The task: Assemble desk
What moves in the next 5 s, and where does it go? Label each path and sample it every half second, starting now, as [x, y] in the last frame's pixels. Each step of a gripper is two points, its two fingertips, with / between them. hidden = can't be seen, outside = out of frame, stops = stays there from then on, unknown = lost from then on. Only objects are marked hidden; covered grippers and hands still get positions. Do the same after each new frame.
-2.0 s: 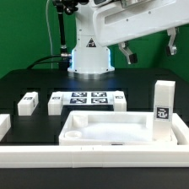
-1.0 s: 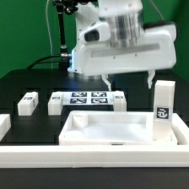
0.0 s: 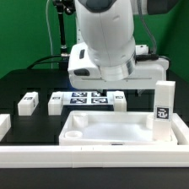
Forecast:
white desk leg: [120, 102] [120, 102] [120, 102] [120, 102] [119, 102] [118, 100] [116, 89] [114, 78] [103, 64] [96, 68] [90, 78]
gripper: [107, 95]/[135, 95] [106, 98]/[133, 98] [108, 101]/[134, 102] [107, 102]/[132, 104] [109, 104]/[128, 105] [113, 104]/[124, 105] [114, 97]/[126, 98] [107, 73]/[119, 73] [89, 58]/[103, 57] [85, 62]/[99, 61] [65, 49]/[82, 46]

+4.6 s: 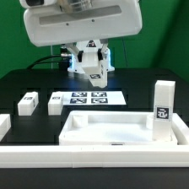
white desk leg: [95, 69] [89, 80] [83, 92] [80, 101] [76, 101] [73, 100] [71, 102] [73, 105] stops
gripper: [83, 60]/[98, 59] [64, 50]/[81, 48] [64, 58]/[81, 58] [72, 76]/[88, 76] [72, 67]/[88, 66] [63, 73]/[79, 73] [64, 81]/[80, 81] [66, 82]/[82, 83] [59, 82]/[90, 83] [57, 82]/[93, 83] [56, 77]/[93, 76]

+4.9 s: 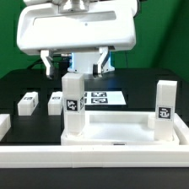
white desk leg: [74, 106] [74, 106] [74, 106] [74, 106] [78, 106] [80, 107] [81, 108] stops
white desk top: [120, 130] [120, 130] [120, 130] [120, 130] [125, 130] [127, 130] stops
white desk leg: [166, 110] [166, 110] [166, 110] [166, 110] [170, 110] [173, 110] [173, 111] stops
gripper: [57, 75]/[95, 74] [61, 82]/[97, 78] [59, 89]/[95, 86] [67, 92]/[88, 91] [70, 92]/[85, 91] [82, 93]/[91, 96] [85, 94]/[90, 98] [74, 95]/[96, 97] [65, 92]/[103, 89] [71, 93]/[88, 92] [76, 92]/[81, 96]

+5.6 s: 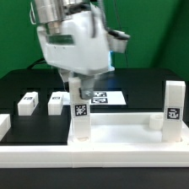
gripper: [72, 91]/[86, 97] [69, 92]/[100, 94] [64, 93]/[95, 91] [72, 93]/[86, 93] [83, 93]/[84, 97] [82, 92]/[87, 99] [71, 93]/[97, 96] [63, 93]/[95, 91] [71, 92]/[85, 93] [76, 91]/[77, 95] [74, 93]/[94, 98]

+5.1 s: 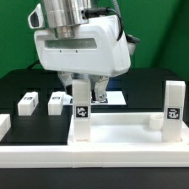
gripper: [74, 94]/[96, 99] [67, 96]/[102, 96] [76, 97]/[93, 97] [82, 95]/[88, 99] [82, 96]/[83, 101] [76, 95]/[97, 100] [62, 97]/[99, 94] [71, 97]/[91, 96] [78, 95]/[89, 98] [88, 96]/[87, 100] [77, 95]/[96, 99]

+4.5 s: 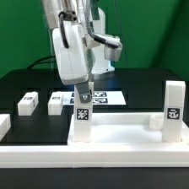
white desk leg: [83, 113] [82, 113] [82, 113] [82, 112] [83, 111] [83, 111] [79, 112] stops
white desk top: [128, 132] [128, 132] [128, 132] [128, 131] [128, 131] [127, 131] [126, 130] [126, 129] [125, 131] stops
gripper: [88, 96]/[87, 100] [77, 95]/[96, 99] [70, 97]/[102, 98] [66, 99]/[99, 98] [70, 99]/[84, 100] [77, 95]/[79, 99] [78, 97]/[73, 101] [80, 95]/[68, 102] [99, 70]/[83, 79] [104, 69]/[90, 77] [131, 63]/[125, 73]

